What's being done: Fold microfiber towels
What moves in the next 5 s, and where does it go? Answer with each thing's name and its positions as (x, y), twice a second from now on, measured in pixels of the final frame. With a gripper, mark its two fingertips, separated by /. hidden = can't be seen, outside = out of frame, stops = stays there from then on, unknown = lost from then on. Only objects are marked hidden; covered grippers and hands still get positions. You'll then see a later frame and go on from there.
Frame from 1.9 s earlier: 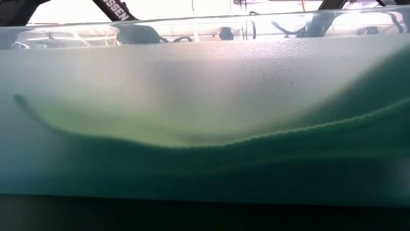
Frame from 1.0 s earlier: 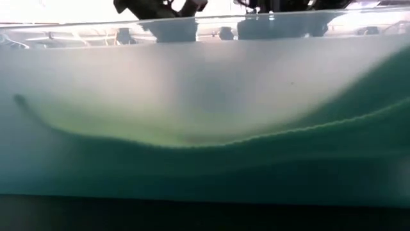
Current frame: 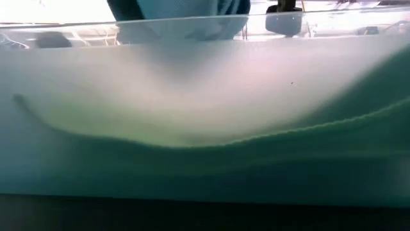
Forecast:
blue microfiber towel: (184, 29) (163, 20) (194, 30) (190, 54) (191, 84) (186, 122) (189, 125) (189, 126) (189, 126) (206, 124) (223, 121)
left gripper: outside outside outside outside (131, 51)/(169, 48) (131, 67)/(179, 64) (131, 71)/(176, 67) (122, 64)/(160, 61) (131, 64)/(170, 61) (120, 62)/(162, 58) (109, 59)/(155, 56)
right gripper: outside outside outside outside (299, 28)/(333, 35) (288, 58)/(333, 64) (288, 58)/(333, 64) (295, 58)/(340, 64) (288, 55)/(330, 58) (281, 51)/(323, 54) (273, 47)/(315, 50)

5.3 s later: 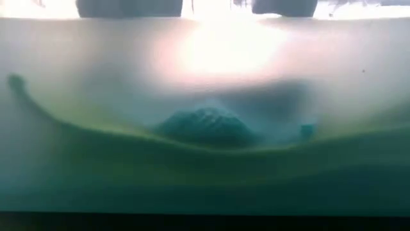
blue microfiber towel: (234, 120) (234, 120) (234, 120) (234, 120) (233, 121) (220, 117) (213, 117) (213, 117) (214, 116) (202, 116) (189, 116)
translucent plastic bin: (215, 107) (215, 107) (215, 107) (215, 107) (215, 107) (211, 106) (210, 106) (210, 106) (210, 108) (208, 109) (205, 110)
left gripper: (102, 58)/(151, 55) (99, 58)/(147, 55) (109, 62)/(155, 59) (114, 66)/(159, 63) (115, 70)/(160, 67) (118, 73)/(163, 70) (108, 71)/(153, 68) (112, 71)/(153, 67) outside outside outside
right gripper: (269, 45)/(311, 48) (280, 47)/(322, 50) (290, 52)/(332, 55) (291, 57)/(332, 60) (288, 60)/(330, 63) (275, 66)/(317, 69) (272, 67)/(314, 71) (268, 70)/(310, 73) outside outside outside

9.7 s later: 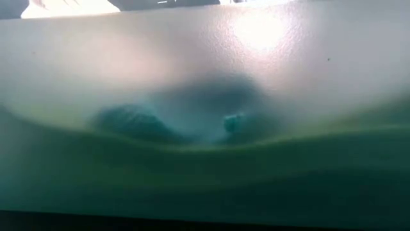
blue microfiber towel: (189, 116) (189, 116) (189, 116) (189, 116) (189, 116) (189, 116) (174, 112) stops

